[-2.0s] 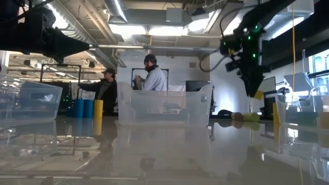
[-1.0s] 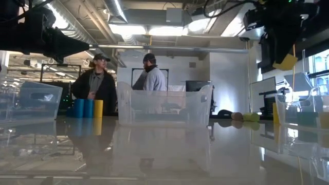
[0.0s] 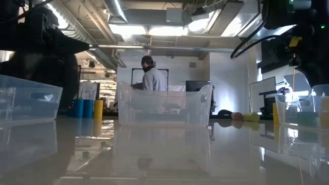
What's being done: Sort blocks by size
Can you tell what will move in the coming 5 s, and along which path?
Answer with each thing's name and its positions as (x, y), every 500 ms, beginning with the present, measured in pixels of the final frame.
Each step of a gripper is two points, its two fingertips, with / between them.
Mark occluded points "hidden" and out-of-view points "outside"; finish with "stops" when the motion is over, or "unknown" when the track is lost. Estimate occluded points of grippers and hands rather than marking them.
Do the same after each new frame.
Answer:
robot's right gripper: outside/(321, 95) (328, 64)/(309, 73) outside outside outside outside outside outside outside outside outside

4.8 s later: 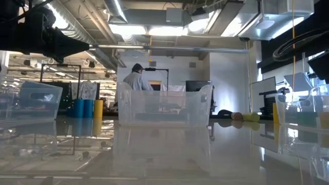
yellow block: hidden hidden (325, 64) (319, 71) (325, 97) (321, 119) stops
robot's right gripper: outside outside outside (328, 77)/(322, 75) outside outside outside outside outside outside outside

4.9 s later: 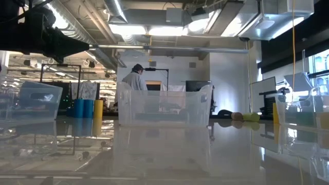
robot's right gripper: outside outside outside outside outside outside (309, 77)/(302, 77) (309, 82)/(308, 82) (309, 88)/(309, 88) (307, 86)/(307, 85) (243, 42)/(248, 42)

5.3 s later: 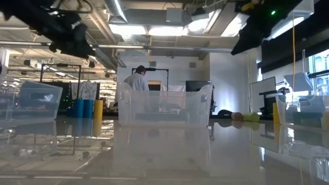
small blue block: (72, 112) (72, 112) (72, 112) (72, 112) (72, 112) (72, 112) (73, 112) (73, 112) (88, 85) (123, 49) (141, 35)
robot's left gripper: (89, 57)/(96, 56) (82, 77)/(91, 77) (74, 86)/(84, 88) (72, 99)/(82, 102) (70, 105)/(80, 108) (69, 108)/(79, 112) (70, 110)/(77, 112) (70, 107)/(76, 109) (86, 84)/(93, 84) (123, 51)/(126, 45) (141, 37)/(142, 29)
robot's right gripper: (232, 54)/(237, 48) (229, 68)/(232, 57) (229, 75)/(232, 63) (229, 76)/(231, 65) (228, 78)/(231, 67) (228, 78)/(231, 67) (228, 78)/(231, 66) (228, 79)/(230, 68) (227, 81)/(229, 70) (206, 82)/(206, 73) (175, 40)/(177, 33)

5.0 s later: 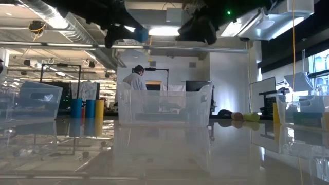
small blue block: (141, 35) (156, 21) (165, 12) (170, 13) (181, 16) (209, 23) (248, 55) (279, 68) (291, 80) (302, 105) (307, 119)
robot's left gripper: (141, 37)/(142, 29) (159, 19)/(160, 9) (165, 16)/(166, 6) (165, 17)/(165, 6) (151, 32)/(152, 20) (138, 52)/(142, 43) (138, 52)/(142, 44) (138, 52)/(142, 44) (138, 53)/(141, 45) (137, 54)/(140, 46) (136, 57)/(139, 50)
robot's right gripper: (175, 40)/(177, 33) (159, 28)/(165, 21) (155, 17)/(161, 10) (156, 17)/(159, 13) (165, 20)/(167, 15) (203, 29)/(204, 24) (245, 63)/(243, 59) (281, 77)/(278, 75) (302, 92)/(297, 90) (309, 97)/(298, 92) (307, 86)/(293, 83)

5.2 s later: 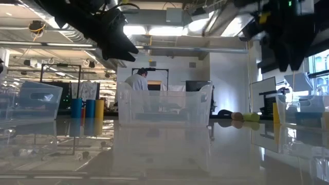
robot's left gripper: (135, 60)/(138, 54) (135, 61)/(136, 55) (132, 58)/(131, 49) (132, 53)/(128, 43) stops
robot's right gripper: (297, 71)/(285, 71) outside outside outside outside outside outside outside outside outside outside

